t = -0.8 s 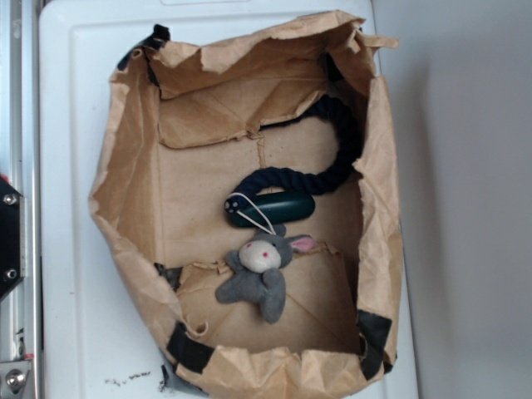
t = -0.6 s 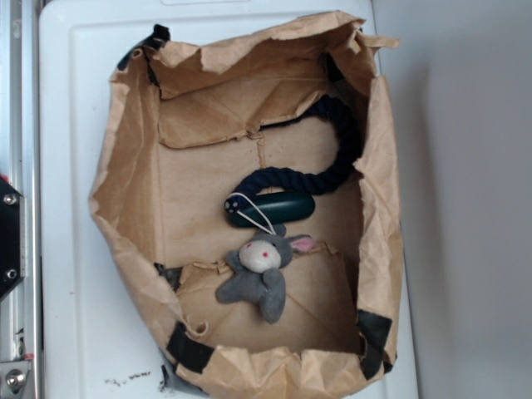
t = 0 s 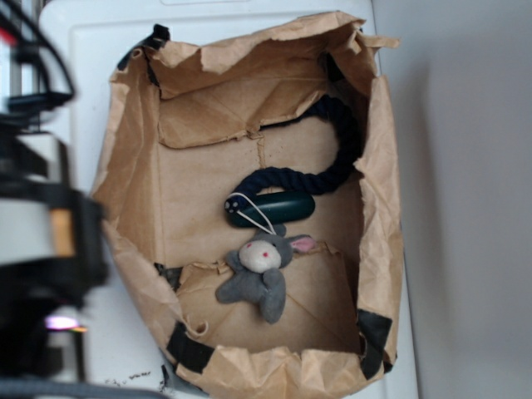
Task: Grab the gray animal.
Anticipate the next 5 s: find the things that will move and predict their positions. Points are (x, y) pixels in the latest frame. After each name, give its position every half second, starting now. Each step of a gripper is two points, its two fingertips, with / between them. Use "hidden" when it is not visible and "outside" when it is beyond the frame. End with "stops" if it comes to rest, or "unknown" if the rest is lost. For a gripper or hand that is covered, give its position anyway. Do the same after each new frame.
robot's right gripper: (58, 236)/(56, 377) (201, 289)/outside (203, 286)/outside (248, 281)/(193, 388) (288, 261)/(219, 363) (292, 244)/(232, 320) (306, 240)/(252, 309) (284, 254)/(222, 309) (274, 288)/(211, 333) (292, 320)/(241, 361) (299, 320)/(259, 358)

